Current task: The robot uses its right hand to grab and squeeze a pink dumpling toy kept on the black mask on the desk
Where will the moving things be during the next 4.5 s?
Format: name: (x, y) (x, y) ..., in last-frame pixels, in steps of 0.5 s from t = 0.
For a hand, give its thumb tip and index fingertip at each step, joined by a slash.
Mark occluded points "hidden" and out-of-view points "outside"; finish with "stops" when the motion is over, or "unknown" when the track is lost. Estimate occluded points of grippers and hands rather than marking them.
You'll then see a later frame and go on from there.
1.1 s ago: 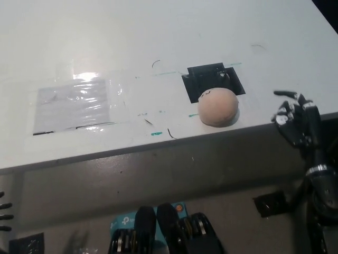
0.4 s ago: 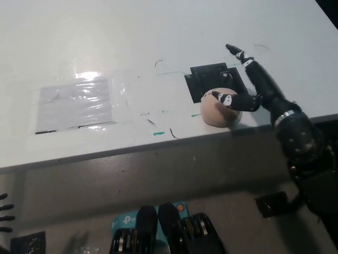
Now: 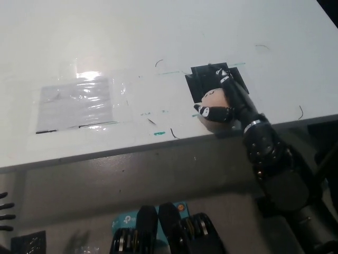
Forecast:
pink dumpling toy: (219, 107) (217, 108) (211, 117) (217, 110) (239, 67) (233, 52) (230, 71) (231, 107) (234, 107) (234, 107)
right robot hand: (194, 106)/(209, 65) (198, 101)/(214, 70) (196, 106)/(197, 97) (200, 97)/(198, 90) (228, 49)/(221, 41) (222, 34)/(219, 33) (217, 54)/(215, 52) (211, 94)/(211, 83) (199, 94)/(203, 54) (211, 75)/(217, 29)
left robot hand: (0, 204)/(7, 194) (0, 197)/(7, 186) (0, 196)/(3, 185) (0, 197)/(5, 186) (0, 197)/(5, 186) (0, 194)/(1, 182) stops

